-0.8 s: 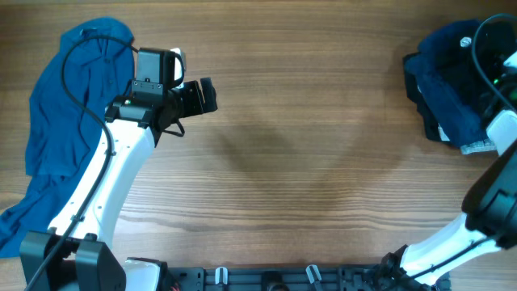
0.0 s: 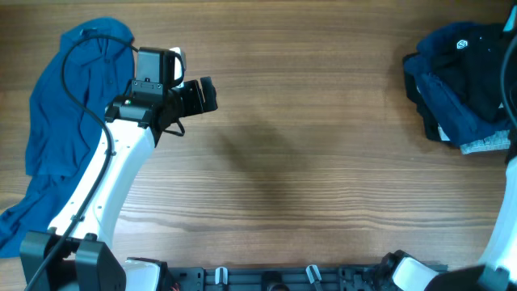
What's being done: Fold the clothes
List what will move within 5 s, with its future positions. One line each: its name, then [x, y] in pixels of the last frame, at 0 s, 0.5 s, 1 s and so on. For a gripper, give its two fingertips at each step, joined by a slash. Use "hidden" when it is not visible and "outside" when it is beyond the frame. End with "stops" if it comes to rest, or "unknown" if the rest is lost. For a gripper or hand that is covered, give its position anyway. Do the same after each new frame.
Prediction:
robot's left gripper: [176, 99]/[214, 92] [167, 85]/[209, 79] [158, 88]/[202, 83] [185, 109]/[222, 107] [130, 91]/[177, 93] [140, 146]/[183, 151] [135, 154]/[177, 155] stops
robot's right gripper: outside [463, 50]/outside [446, 77]/[494, 70] [438, 70]/[466, 79] [421, 82]/[438, 100] [427, 93]/[450, 114] [429, 95]/[454, 116] [429, 95]/[454, 116] [429, 95]/[454, 116] [314, 98]/[349, 88] [344, 108]/[393, 83]

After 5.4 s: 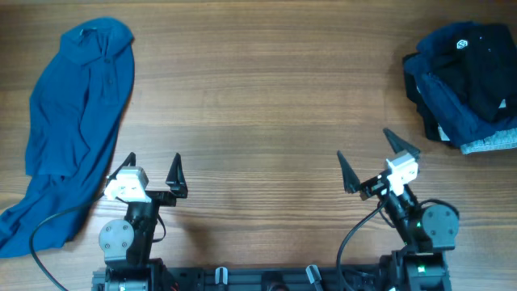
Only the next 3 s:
robot's right gripper: [340, 153]/[383, 131] [347, 159]/[388, 145] [351, 157]/[393, 144] stops

